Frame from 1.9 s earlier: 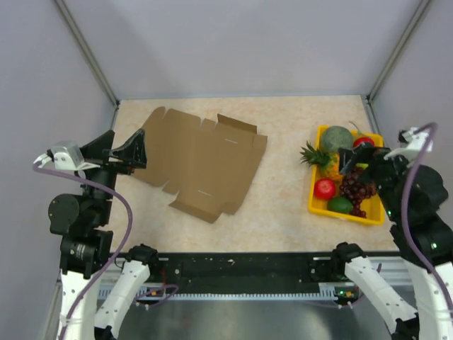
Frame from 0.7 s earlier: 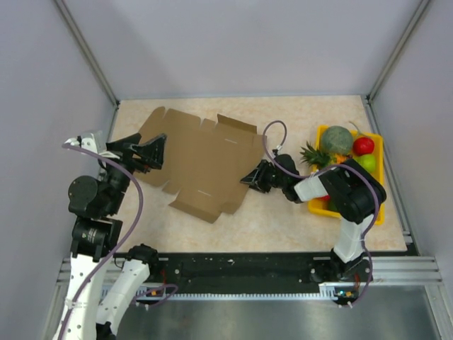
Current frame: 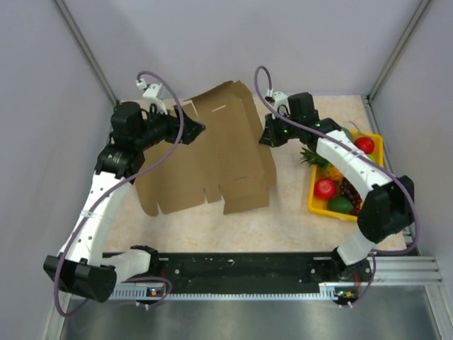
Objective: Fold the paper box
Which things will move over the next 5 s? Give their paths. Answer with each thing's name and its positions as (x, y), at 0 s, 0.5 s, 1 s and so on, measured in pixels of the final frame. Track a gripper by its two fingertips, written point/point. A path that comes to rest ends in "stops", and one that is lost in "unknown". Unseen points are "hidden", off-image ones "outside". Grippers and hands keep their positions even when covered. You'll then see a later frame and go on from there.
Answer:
brown cardboard box: (209, 154) (214, 162) (219, 171) (226, 161) (225, 147) (221, 148) (222, 152) (222, 156) (222, 158) (225, 165) (223, 164)
robot's left gripper: (188, 123)/(204, 126) (197, 108)/(214, 125) (205, 109)/(205, 109) (203, 103)/(203, 103) (188, 94)/(205, 108) (193, 33)/(201, 40) (223, 61)/(225, 64) (232, 78)/(231, 82) (243, 82)/(243, 89) (246, 90)/(246, 90) (239, 81)/(244, 95)
robot's right gripper: (259, 142)/(259, 142) (264, 155)/(264, 155) (267, 154)/(267, 154) (264, 134)/(270, 125) (268, 125)/(268, 124) (267, 129)/(267, 129) (265, 132)/(265, 132) (264, 134)/(265, 134) (264, 137)/(264, 137) stops

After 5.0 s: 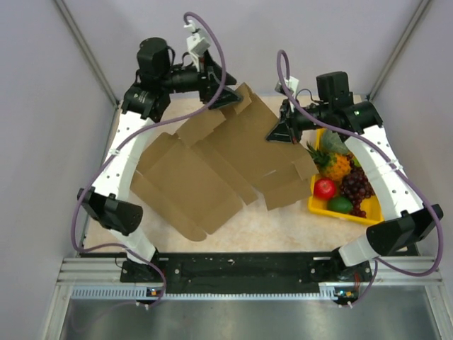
brown cardboard box: (223, 164) (224, 160) (229, 150) (229, 149) (229, 149) (230, 148) (231, 147) (230, 145) (225, 146) (233, 159) (235, 177)
robot's left gripper: (234, 80)/(240, 95) (166, 91)/(178, 92) (183, 116)/(189, 119) (185, 116)/(190, 120) (191, 122)/(196, 128) (194, 118)/(197, 122) (198, 119)/(200, 124) (195, 116)/(197, 120) (179, 110)/(192, 120) (165, 134)/(182, 134) (195, 122)/(211, 129)
robot's right gripper: (265, 138)/(265, 138) (271, 134)/(271, 134) (276, 128)/(276, 128) (275, 129)/(275, 129) (275, 129)/(275, 129) (275, 129)/(275, 129) (276, 130)/(276, 130) (276, 129)/(276, 129) (274, 129)/(274, 129) (274, 134)/(274, 134) (273, 150)/(273, 150)

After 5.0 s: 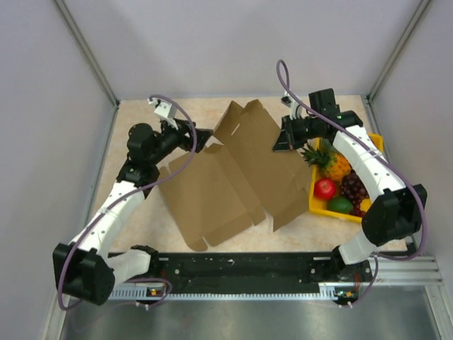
brown cardboard box: (235, 176) (231, 185) (231, 189) (230, 193) (230, 197) (228, 200) (225, 203) (225, 202) (228, 189) stops
robot's left gripper: (194, 123)/(211, 130) (210, 127)/(224, 135) (208, 122)/(222, 129) (215, 121)/(215, 121) (217, 135)/(217, 135) (213, 137)/(213, 137) (209, 140)/(209, 140) (208, 142)/(208, 142) (211, 142)/(211, 142) (199, 131)/(214, 137) (204, 126)/(209, 128)
robot's right gripper: (273, 149)/(273, 149) (271, 154)/(271, 154) (270, 154)/(270, 154) (271, 154)/(271, 154) (268, 152)/(275, 149) (266, 148)/(266, 148) (259, 153)/(259, 153) (251, 150)/(252, 150) (249, 138)/(249, 138) stops

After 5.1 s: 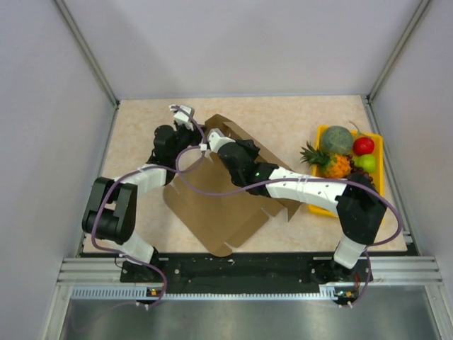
brown cardboard box: (229, 186) (229, 189) (229, 192) (229, 194) (229, 196) (229, 196) (229, 196) (229, 198) (231, 199) (234, 202) (237, 205)
robot's left gripper: (205, 126)/(206, 127) (206, 133)/(206, 133) (209, 140)/(209, 140) (208, 148)/(208, 148) (202, 155)/(205, 155) (192, 139)/(198, 138) (212, 133)/(215, 133) (213, 151)/(215, 151) (211, 150)/(216, 152) (208, 152)/(213, 154) (209, 162)/(214, 164)
robot's right gripper: (250, 140)/(250, 140) (249, 141)/(249, 141) (248, 144)/(248, 144) (242, 153)/(243, 153) (241, 157)/(241, 157) (241, 157)/(241, 156) (242, 156)/(242, 156) (240, 157)/(240, 157) (241, 156)/(241, 156) (241, 157)/(241, 157) (244, 162)/(244, 162)

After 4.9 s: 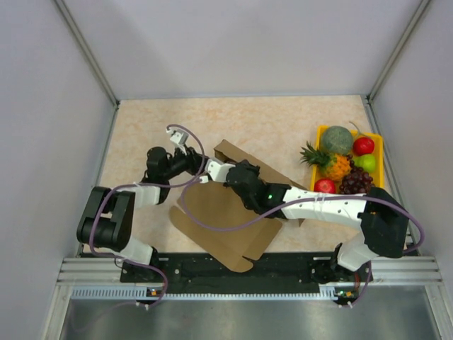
robot's left gripper: (209, 158)/(214, 160) (207, 165)/(213, 167) (210, 162)/(216, 166) (214, 161)/(219, 163) (213, 161)/(217, 163) (212, 162)/(218, 164) (216, 159)/(216, 159) (214, 158)/(217, 159) (217, 157)/(217, 157) (213, 153)/(219, 155) (217, 151)/(219, 152)

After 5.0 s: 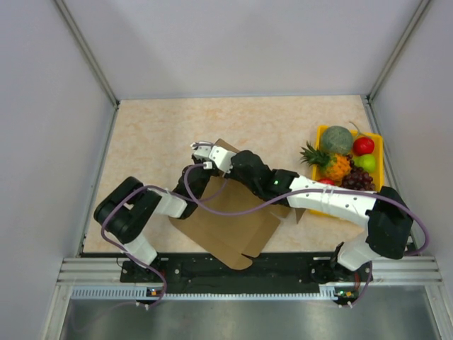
robot's left gripper: (217, 151)/(219, 152) (215, 152)/(220, 153) (208, 159)/(219, 162) (203, 167)/(216, 171) (201, 138)/(216, 139) (216, 144)/(221, 145) (218, 142)/(222, 142) (195, 143)/(205, 144) (202, 170)/(210, 170) (208, 182)/(215, 183) (207, 186)/(214, 188)
robot's right gripper: (238, 163)/(239, 162) (238, 166)/(239, 162) (230, 178)/(236, 168) (237, 170)/(245, 162) (241, 168)/(251, 161) (244, 159)/(247, 158) (241, 170)/(242, 170) (243, 163)/(247, 161) (257, 154)/(266, 152) (267, 173)/(283, 166) (269, 169)/(290, 161)

